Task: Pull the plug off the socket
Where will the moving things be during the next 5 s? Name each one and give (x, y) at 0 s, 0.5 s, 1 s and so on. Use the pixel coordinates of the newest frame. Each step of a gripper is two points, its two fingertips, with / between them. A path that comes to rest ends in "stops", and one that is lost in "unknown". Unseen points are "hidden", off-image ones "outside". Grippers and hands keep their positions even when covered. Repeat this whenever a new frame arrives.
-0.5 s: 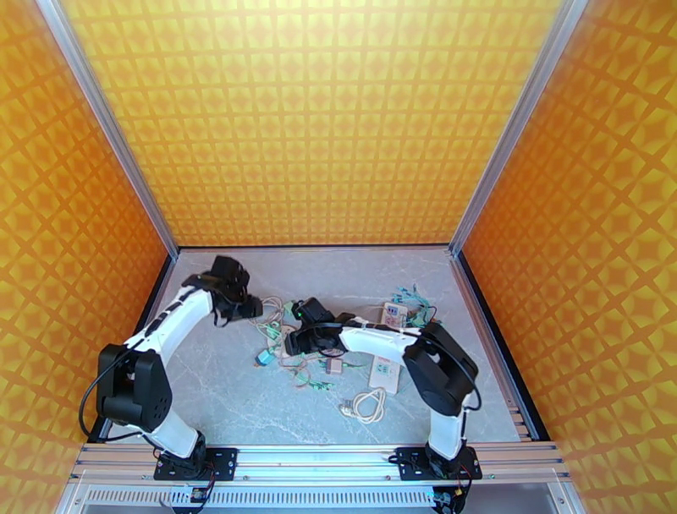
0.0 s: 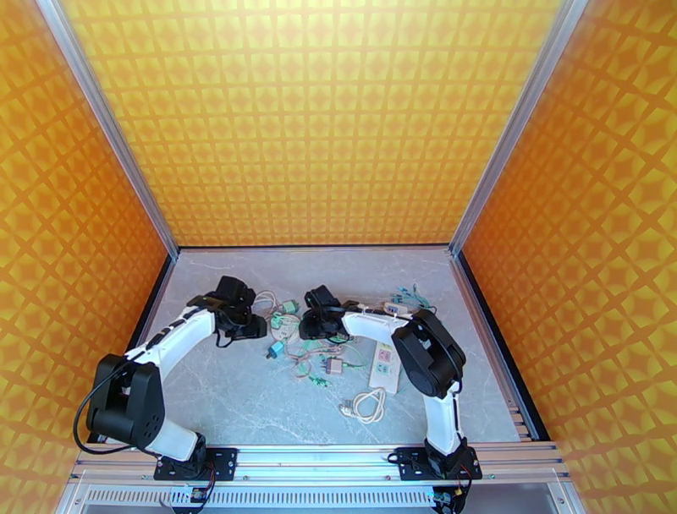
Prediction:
teal charger: (276, 349) (281, 347) (287, 344) (291, 343) (293, 343) (295, 344) (299, 347) stops
left gripper: (266, 334)/(261, 329) (275, 331)/(269, 326) (285, 327)/(277, 323) (293, 324)/(284, 320) (295, 320)/(283, 318) (293, 322)/(281, 320) (292, 325)/(281, 323) stops
right gripper: (301, 337)/(301, 327) (306, 335)/(306, 325) (310, 334)/(310, 324) (312, 332)/(312, 323) (310, 332)/(310, 323) (307, 325)/(307, 316) stops

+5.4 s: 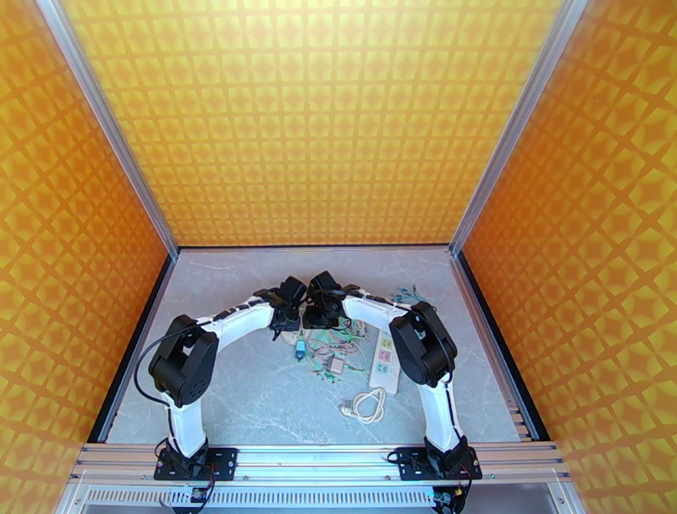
light green plug: hidden hidden hidden hidden hidden hidden hidden hidden (268, 335) (254, 346) (252, 346)
round white socket: (295, 331) (295, 331) (294, 331) (292, 331) (291, 331) (290, 332) (290, 333) (290, 334) (288, 335) (283, 337) (282, 337)
left gripper: (296, 329)/(284, 328) (296, 329)/(284, 328) (296, 330)/(284, 329) (294, 329)/(281, 328) (291, 328)/(278, 327) (292, 330)/(280, 329) (290, 332)/(277, 331) (284, 333)/(269, 333) (277, 337)/(260, 337) (268, 351)/(243, 351) (264, 327)/(247, 329)
right gripper: (304, 327)/(304, 318) (303, 327)/(303, 319) (301, 328)/(301, 319) (301, 328)/(301, 319) (300, 328)/(300, 319) (299, 328)/(299, 319) (299, 328)/(299, 320) (297, 329)/(298, 321) (297, 329)/(298, 320) (303, 325)/(301, 312) (353, 325)/(349, 312)

